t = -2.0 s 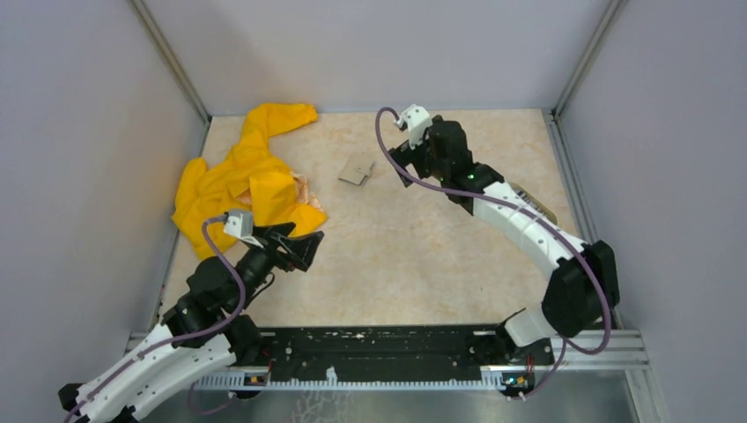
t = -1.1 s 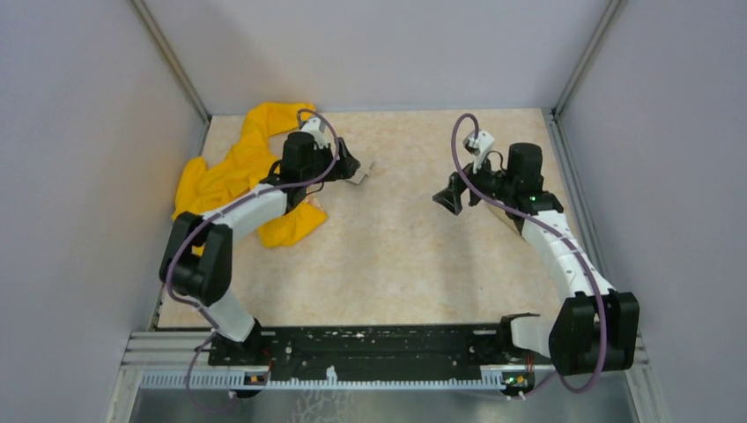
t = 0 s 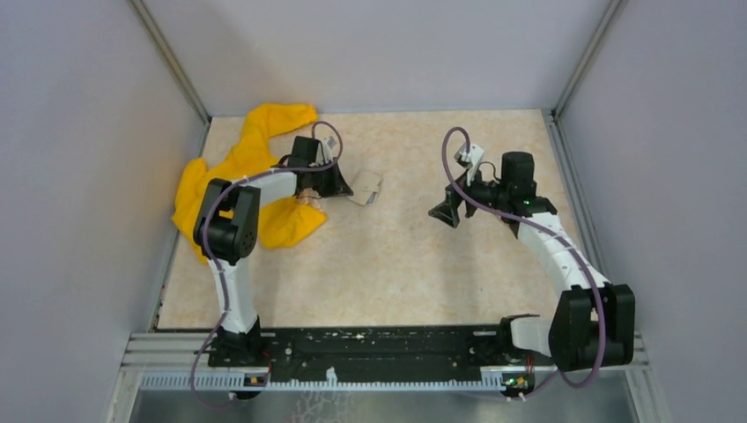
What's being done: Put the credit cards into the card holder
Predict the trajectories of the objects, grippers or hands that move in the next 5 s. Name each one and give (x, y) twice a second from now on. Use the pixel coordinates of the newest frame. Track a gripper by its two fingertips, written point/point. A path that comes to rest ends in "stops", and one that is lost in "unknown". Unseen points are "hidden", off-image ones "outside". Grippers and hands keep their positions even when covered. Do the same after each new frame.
beige card holder with blue sleeves: (365, 188) (387, 260) (388, 261) (390, 259) (393, 258) (399, 252) stops
robot's left gripper: (352, 193)/(352, 193) (375, 268)/(375, 268) (383, 268)/(383, 268) (388, 268)/(388, 268) (388, 267)/(388, 267) (384, 269)/(390, 266) (374, 270)/(397, 267) (374, 257)/(396, 253) (356, 252)/(373, 253) (375, 250)/(394, 251) (378, 252)/(394, 250)
robot's right gripper: (429, 211)/(444, 189) (407, 261)/(408, 238) (396, 265)/(396, 251) (393, 259)/(394, 250) (396, 253)/(396, 253) (410, 234)/(410, 234) (409, 225)/(409, 225) (409, 226)/(409, 226) (412, 225)/(412, 225) (408, 225)/(408, 225) (406, 226)/(406, 226)

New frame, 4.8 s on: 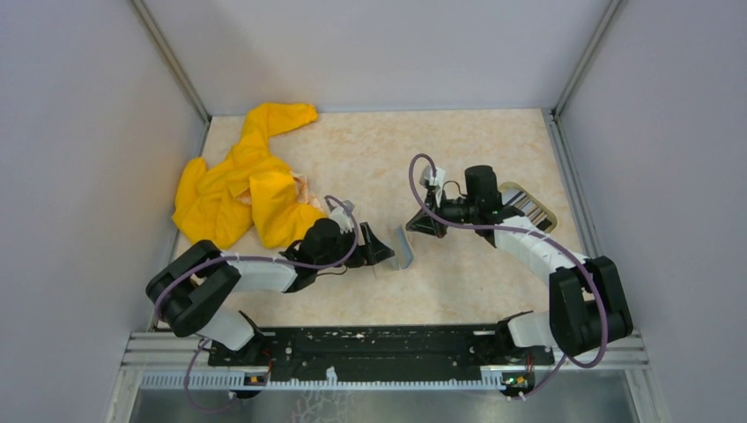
beige card holder with blue sleeves: (394, 250) (397, 251) (396, 251) (399, 251) (404, 250) (405, 250) (406, 250) (410, 249) stops
robot's left gripper: (375, 254)/(393, 252) (374, 253)/(386, 252) (379, 251)/(391, 251) (382, 253)/(396, 253) (380, 251)/(391, 252) (379, 248)/(388, 248) (382, 254)/(390, 254) (385, 255)/(393, 255) (391, 249)/(400, 249) (404, 246)/(411, 245) (421, 244)/(427, 243)
robot's right gripper: (406, 225)/(406, 225) (407, 226)/(407, 226) (405, 227)/(405, 227) (406, 226)/(406, 226) (421, 228)/(428, 218) (411, 237)/(415, 220) (402, 255)/(404, 246) (405, 247)/(407, 242) (407, 241)/(410, 236) (420, 221)/(425, 215) (428, 213)/(434, 209)

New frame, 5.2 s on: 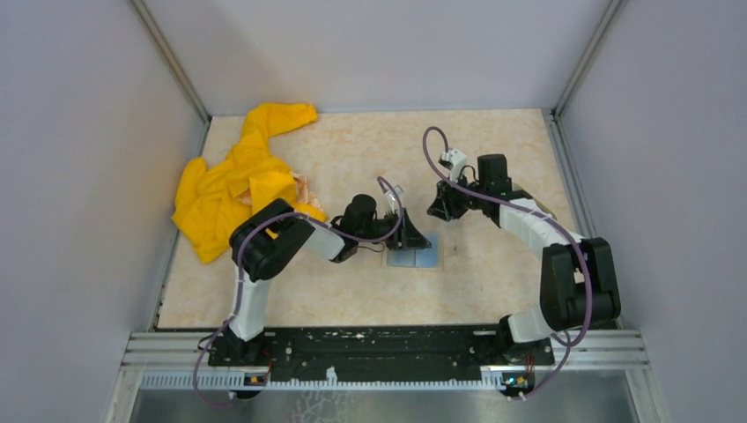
robot's left gripper: (424, 245)/(430, 244) (411, 236)/(418, 238) (394, 248)/(404, 250) (393, 253)/(404, 254) (394, 253)/(405, 253) (400, 250)/(409, 250) (413, 250)/(420, 251) (415, 249)/(421, 250) (416, 249)/(422, 249) (405, 250)/(412, 251) (398, 254)/(405, 257)
robot's right gripper: (428, 210)/(433, 206) (417, 233)/(418, 233) (419, 243)/(419, 242) (418, 243)/(419, 242) (418, 243)/(418, 242) (417, 243)/(418, 243) (418, 242)/(419, 241) (421, 238)/(427, 234) (417, 232)/(424, 227) (420, 235)/(426, 230) (404, 234)/(409, 231)

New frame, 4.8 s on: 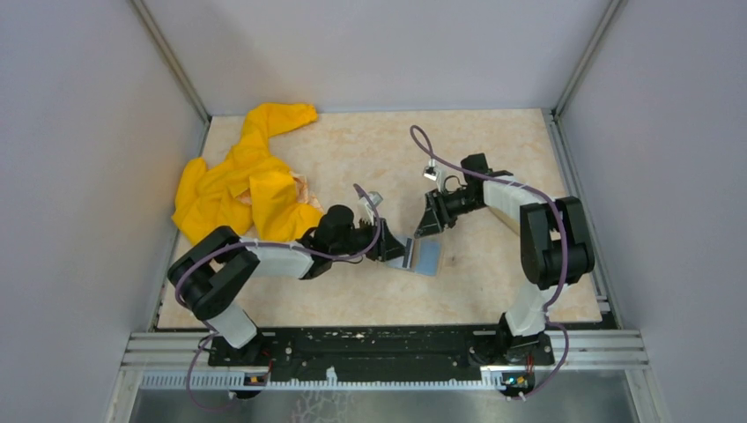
robot's left gripper: (402, 248)/(409, 251) (395, 250)/(401, 254) (389, 249)/(396, 252) (378, 249)/(386, 251) (371, 256)/(378, 257) (378, 275)/(381, 275) (376, 240)/(390, 250) (365, 241)/(384, 254) (372, 241)/(388, 251) (378, 234)/(395, 241) (379, 234)/(396, 241)
robot's right gripper: (414, 235)/(419, 232) (391, 239)/(395, 237) (410, 242)/(413, 233) (419, 251)/(420, 249) (404, 251)/(404, 249) (421, 238)/(423, 234) (483, 186)/(496, 177) (518, 207)/(537, 212) (536, 214)/(555, 228) (540, 212)/(555, 226) (526, 212)/(540, 227)

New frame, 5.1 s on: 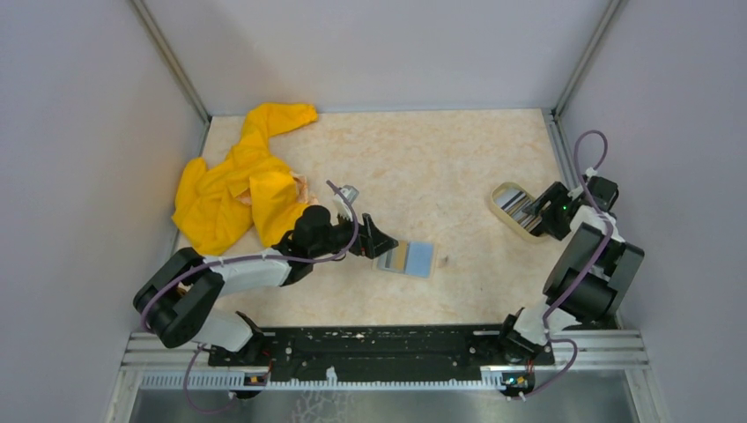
gold credit card with black stripe: (535, 219) (535, 219) (535, 219) (535, 219) (535, 219) (535, 219) (535, 219) (539, 220) (548, 222) (535, 223) (475, 223)
robot's left gripper: (379, 234)/(396, 241) (379, 235)/(396, 242) (375, 241)/(393, 248) (377, 245)/(393, 254) (379, 247)/(394, 257) (379, 247)/(394, 257) (379, 247)/(394, 257) (379, 247)/(394, 257) (378, 248)/(393, 258) (376, 245)/(391, 255) (362, 234)/(376, 246)
robot's right gripper: (524, 211)/(539, 226) (522, 205)/(534, 219) (519, 199)/(527, 212) (515, 201)/(524, 216) (514, 199)/(521, 214) (521, 199)/(526, 213) (530, 204)/(534, 215) (532, 217)/(534, 222) (538, 224)/(538, 225) (550, 224)/(550, 224) (489, 196)/(489, 196)

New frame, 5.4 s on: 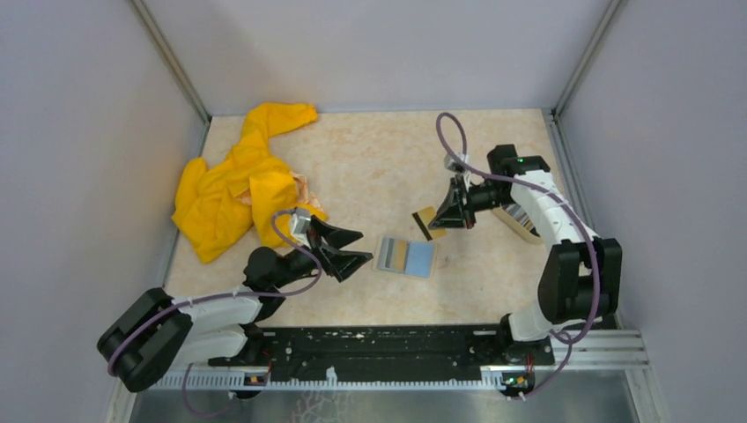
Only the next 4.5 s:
gold credit card with black stripe: (430, 223) (417, 245) (408, 255) (399, 249) (389, 244) (381, 248) (382, 255) (390, 257) (394, 244) (395, 245)
robot's left gripper: (362, 234)/(371, 253) (396, 246)/(401, 270) (409, 248)/(410, 253) (405, 250)/(406, 255) (393, 245)/(393, 245) (369, 249)/(369, 249) (370, 250)/(370, 250) (380, 246)/(380, 246) (383, 237)/(383, 237) (388, 240)/(388, 240)
robot's right gripper: (428, 226)/(428, 225) (415, 257)/(415, 257) (413, 260)/(413, 260) (413, 258)/(413, 258) (421, 273)/(412, 243) (420, 295)/(415, 286) (420, 292)/(420, 292) (433, 254)/(433, 254) (429, 251)/(429, 251) (429, 247)/(429, 246)

